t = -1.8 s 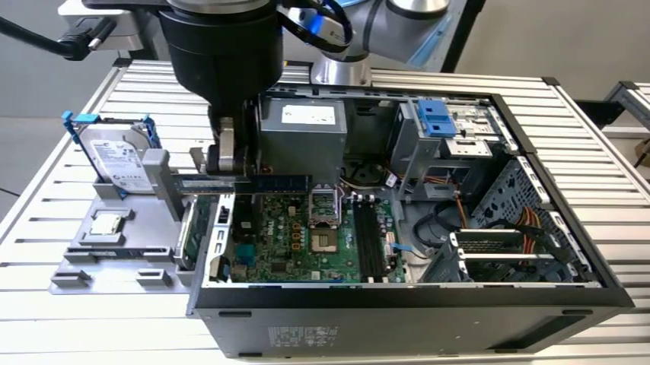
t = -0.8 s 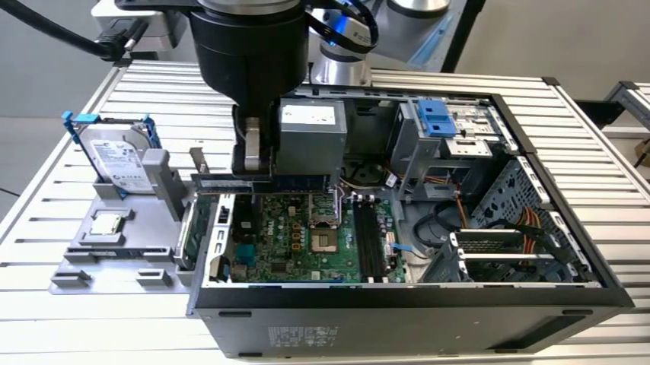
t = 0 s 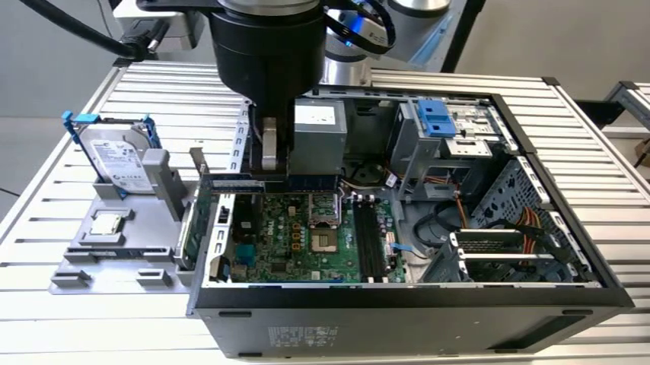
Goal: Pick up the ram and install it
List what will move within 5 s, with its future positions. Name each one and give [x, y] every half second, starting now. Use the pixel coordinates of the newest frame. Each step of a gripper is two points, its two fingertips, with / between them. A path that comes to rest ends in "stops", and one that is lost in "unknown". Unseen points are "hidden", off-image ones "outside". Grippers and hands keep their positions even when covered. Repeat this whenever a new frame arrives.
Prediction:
blue RAM stick: [273, 184] [281, 183] [289, 183] [296, 182] [304, 182] [309, 180] [313, 177] [316, 173] [320, 164] [323, 156] [327, 148]
gripper: [278, 185]/[278, 185] [285, 185]/[285, 185] [291, 185]/[291, 185] [298, 185]/[298, 185] [309, 184]/[309, 184] [314, 183]/[314, 183] [318, 181]/[318, 181] [321, 175]/[321, 175] [325, 167]/[325, 167] [329, 158]/[329, 158] [332, 150]/[332, 150]

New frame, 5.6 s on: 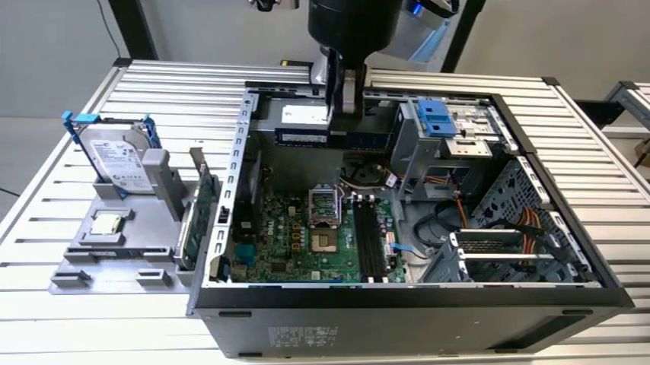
blue RAM stick: [332, 139] [334, 136] [337, 134] [339, 131] [340, 130] [342, 127] [345, 125] [346, 124] [347, 123] stops
gripper: [336, 143]/[336, 143] [339, 139]/[339, 139] [342, 136]/[342, 136] [342, 134]/[342, 134] [343, 133]/[343, 133] [346, 131]/[346, 131] [349, 129]/[349, 129] [351, 128]/[351, 128] stops

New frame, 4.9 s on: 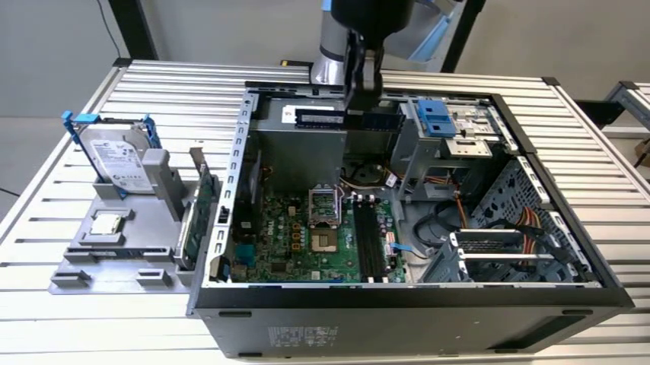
blue RAM stick: [349, 121] [349, 116] [353, 113] [361, 113] [370, 117] [379, 121] [388, 125] [395, 130] [402, 137] [407, 145] [411, 151]
gripper: [352, 124]/[352, 124] [351, 120]/[351, 120] [351, 115]/[351, 115] [361, 116]/[361, 116] [373, 118]/[373, 118] [383, 121]/[383, 121] [389, 127]/[389, 127] [396, 133]/[396, 133] [402, 140]/[402, 140] [407, 147]/[407, 147] [412, 154]/[412, 154]

